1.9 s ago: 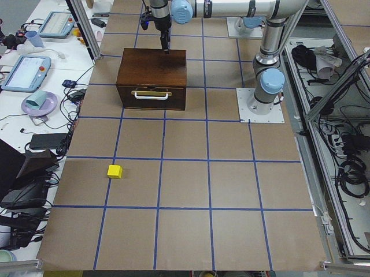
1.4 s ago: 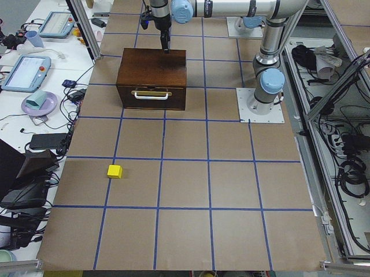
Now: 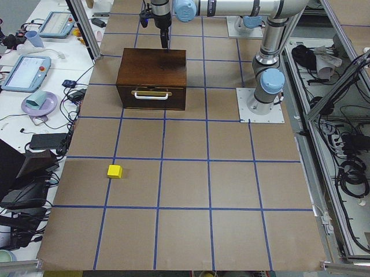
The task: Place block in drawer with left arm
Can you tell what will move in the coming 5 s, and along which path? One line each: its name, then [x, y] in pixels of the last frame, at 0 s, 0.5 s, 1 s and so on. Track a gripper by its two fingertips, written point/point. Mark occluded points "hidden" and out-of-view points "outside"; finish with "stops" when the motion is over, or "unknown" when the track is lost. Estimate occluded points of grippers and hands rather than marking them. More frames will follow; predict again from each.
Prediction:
robot's left gripper: [167, 53]/[167, 42] [162, 61]/[161, 48] [154, 79]/[154, 63] [146, 98]/[149, 82] [145, 107]/[149, 91] [147, 109]/[151, 93] [148, 110]/[152, 95] [149, 112]/[152, 97] [148, 114]/[152, 98] [146, 118]/[151, 102] [146, 121]/[151, 106]

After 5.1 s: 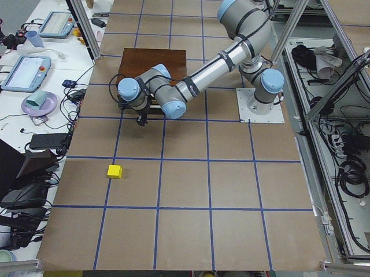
wooden drawer with white handle: [151, 93] [151, 96] [151, 98] [151, 99] [150, 100] stops
robot's left gripper: [147, 122]/[152, 107] [145, 126]/[151, 110] [141, 129]/[147, 114] [138, 130]/[146, 115] [141, 130]/[148, 114] [139, 132]/[147, 117] [136, 134]/[144, 120] [132, 141]/[141, 126] [121, 159]/[129, 144] [115, 171]/[121, 155] [114, 178]/[119, 162]

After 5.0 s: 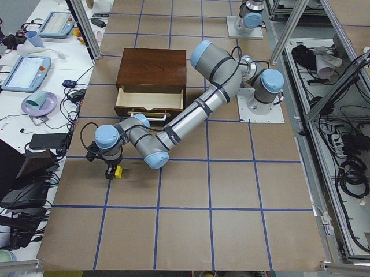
yellow block: [114, 171] [114, 172] [118, 149] [121, 123] [125, 97] [133, 95] [141, 97] [144, 100] [145, 102] stops
robot's left gripper: [114, 178]/[119, 162] [115, 177]/[119, 166] [113, 171]/[116, 162] [115, 137]/[118, 127] [127, 98]/[129, 89] [139, 95]/[139, 85] [143, 102]/[144, 93] [145, 105]/[146, 96] [144, 107]/[145, 92] [144, 102]/[144, 86] [143, 80]/[145, 65]

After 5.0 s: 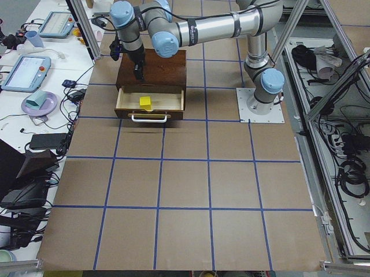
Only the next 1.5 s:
robot's left gripper: [143, 80]/[145, 66] [148, 58]/[150, 46] [158, 51]/[159, 39] [164, 53]/[165, 41]

